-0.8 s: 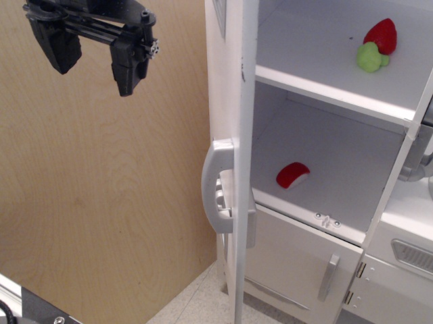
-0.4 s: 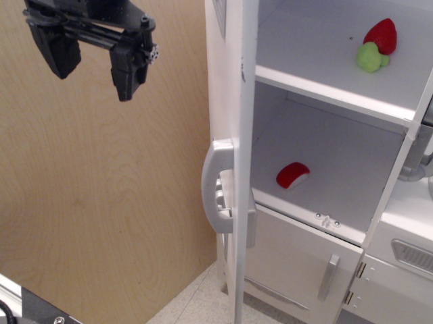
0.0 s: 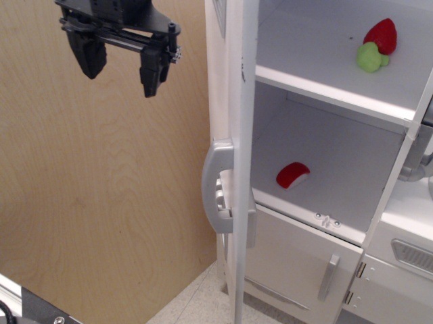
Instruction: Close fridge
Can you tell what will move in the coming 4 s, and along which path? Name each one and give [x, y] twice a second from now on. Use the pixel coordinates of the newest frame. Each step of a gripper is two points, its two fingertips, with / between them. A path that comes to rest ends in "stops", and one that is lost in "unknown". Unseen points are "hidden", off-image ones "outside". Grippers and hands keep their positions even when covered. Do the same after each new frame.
white fridge door with dispenser: [231, 135] [242, 135] [266, 133] [302, 127] [314, 120] [317, 114] stops
black gripper: [92, 78]/[150, 97] [125, 74]/[182, 91] [159, 70]/[215, 86] [189, 67]/[244, 82] [204, 66]/[258, 80] [216, 59]/[268, 71] [222, 55]/[274, 66] [225, 53]/[277, 64] [200, 69]/[254, 84]

